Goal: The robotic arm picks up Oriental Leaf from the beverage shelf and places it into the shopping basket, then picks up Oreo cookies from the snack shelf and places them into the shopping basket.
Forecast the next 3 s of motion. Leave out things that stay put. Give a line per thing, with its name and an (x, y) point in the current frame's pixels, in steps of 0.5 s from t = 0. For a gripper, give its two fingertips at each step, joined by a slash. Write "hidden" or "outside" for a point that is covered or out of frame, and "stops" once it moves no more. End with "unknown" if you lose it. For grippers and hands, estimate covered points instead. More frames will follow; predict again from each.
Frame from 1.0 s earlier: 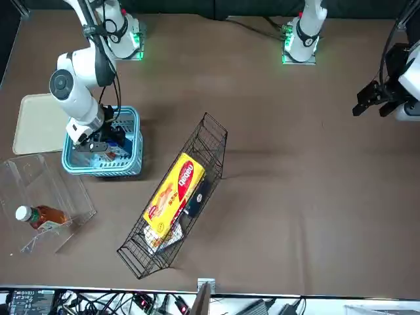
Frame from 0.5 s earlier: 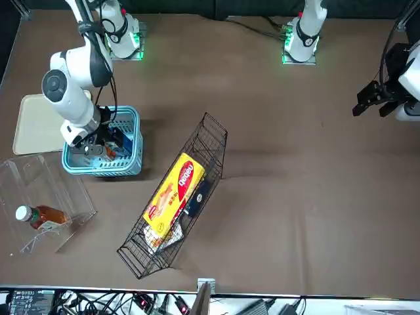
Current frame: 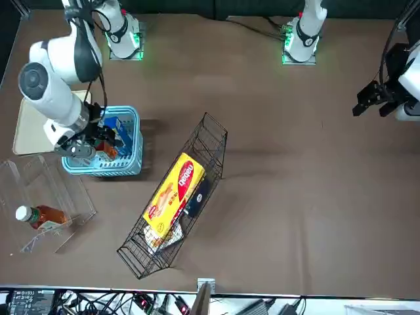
left gripper: (115, 144)/(95, 142) (100, 131)/(77, 130) (90, 120)/(65, 118) (76, 109)/(51, 107) (61, 104)/(34, 103) (59, 105)/(31, 104) (57, 105)/(30, 104)

